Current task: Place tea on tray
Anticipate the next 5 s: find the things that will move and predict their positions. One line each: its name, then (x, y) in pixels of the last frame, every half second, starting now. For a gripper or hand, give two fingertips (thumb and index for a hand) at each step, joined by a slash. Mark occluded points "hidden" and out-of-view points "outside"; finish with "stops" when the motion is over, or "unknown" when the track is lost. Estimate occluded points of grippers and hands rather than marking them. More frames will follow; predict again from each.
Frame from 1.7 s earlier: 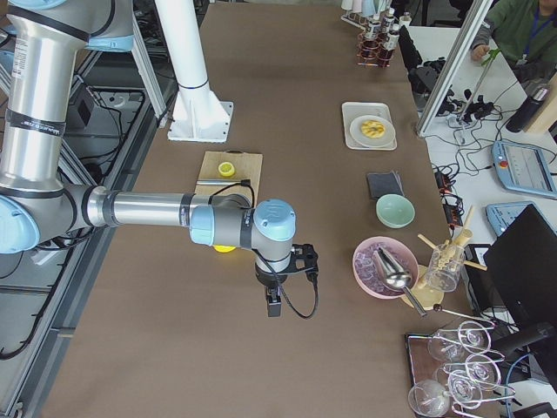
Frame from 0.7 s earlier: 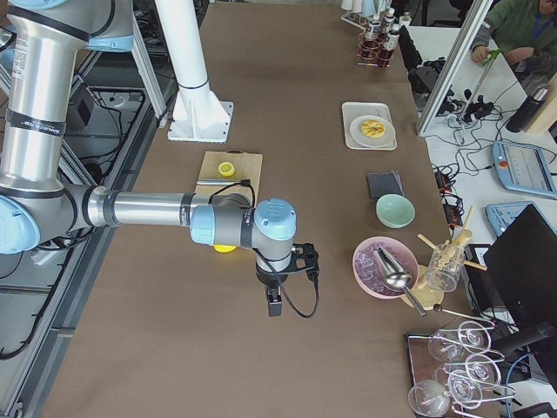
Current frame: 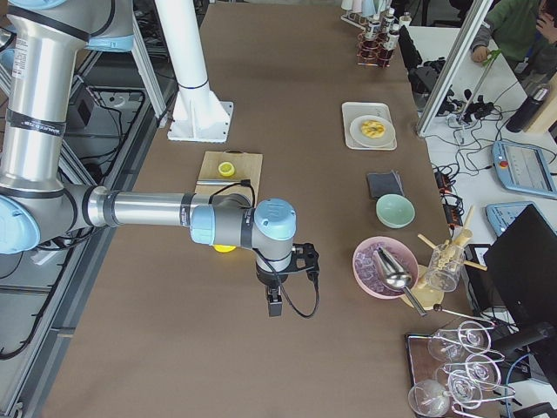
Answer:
left gripper: (275, 316)/(274, 303) (281, 312)/(279, 299) (287, 307)/(284, 295) (283, 311)/(280, 298) (298, 290)/(295, 279) (328, 251)/(324, 241) (344, 227)/(341, 217) (346, 220)/(343, 211) (347, 217)/(344, 208) stops
hand on the right: (540, 21)/(540, 13) (545, 21)/(546, 12) (551, 21)/(552, 11) (553, 20)/(554, 10) outside outside outside outside outside outside outside

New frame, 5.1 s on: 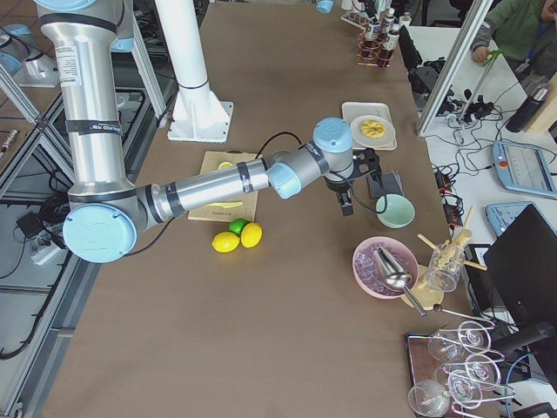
tea bottle with white cap: (370, 39) (370, 39) (370, 38) (370, 37) (369, 30) (368, 18) (367, 6) (353, 16) (340, 30) hidden hidden
left gripper: (348, 215)/(346, 206) (349, 214)/(346, 205) (349, 213)/(346, 204) (349, 213)/(346, 203) (349, 212)/(347, 203) (349, 212)/(347, 202) (350, 212)/(347, 202) (350, 199)/(347, 190) (352, 175)/(348, 168) (354, 150)/(351, 144) (354, 144)/(350, 138)
right gripper: (372, 18)/(379, 16) (372, 18)/(378, 16) (373, 17)/(378, 15) (373, 14)/(378, 12) outside outside outside outside (335, 26)/(341, 25) (315, 64)/(322, 62) (308, 74)/(316, 71)

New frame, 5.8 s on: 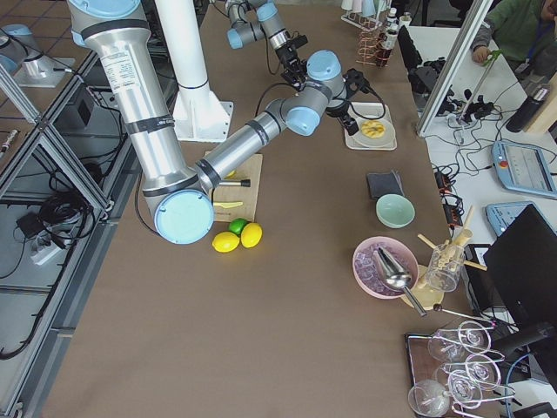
left gripper: (353, 134)/(350, 128) (351, 131)/(348, 125) (349, 129)/(346, 123) (341, 122)/(339, 116) (325, 108)/(323, 103) (315, 102)/(313, 97) (305, 98)/(304, 93) (296, 94)/(295, 89) (297, 95)/(296, 90) (299, 97)/(298, 91) (302, 95)/(300, 90)
right gripper: (297, 89)/(305, 86) (299, 78)/(308, 76) (302, 68)/(311, 65) (306, 52)/(314, 49) (314, 29)/(320, 24) (314, 20)/(320, 16) (313, 15)/(317, 11) (312, 10)/(315, 7) (310, 10)/(313, 7) stops

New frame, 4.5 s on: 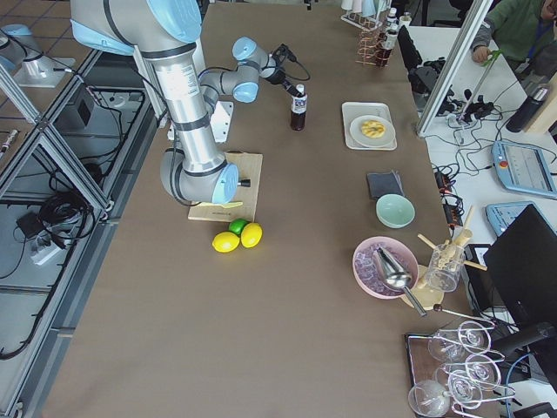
tea bottle with white cap: (298, 108) (298, 108) (298, 108) (298, 108) (298, 108) (301, 106) (309, 100) (317, 95) (334, 89) (356, 84) (362, 90)
left gripper: (298, 97)/(298, 91) (301, 95)/(300, 90) (304, 93)/(302, 88) (305, 94)/(302, 89) (305, 94)/(302, 90) (307, 93)/(304, 89) (315, 85)/(312, 81) (323, 78)/(321, 74) (341, 71)/(339, 67) (364, 65)/(362, 61) (370, 72)/(368, 68)
hand on the right: outside outside outside outside outside outside outside (528, 28)/(524, 32) (521, 41)/(518, 45) (510, 60)/(508, 64) outside

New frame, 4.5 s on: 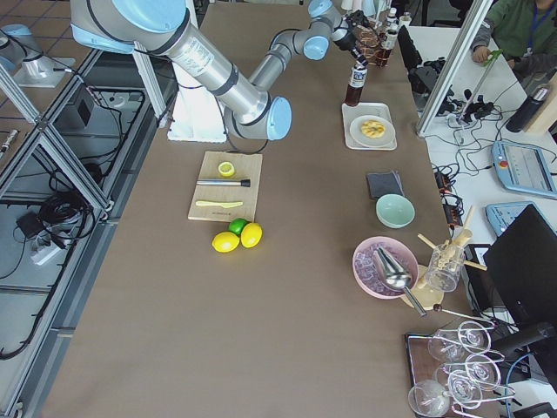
tea bottle with white cap: (356, 84) (361, 89) (367, 95) stops
left gripper: (364, 64)/(362, 61) (370, 71)/(368, 68) (375, 78)/(374, 75) (378, 77)/(376, 73) (381, 75)/(378, 70) (374, 88)/(372, 82) (366, 104)/(364, 97) (341, 170)/(338, 161) (307, 259)/(305, 249) (299, 279)/(297, 267) (296, 284)/(294, 272)

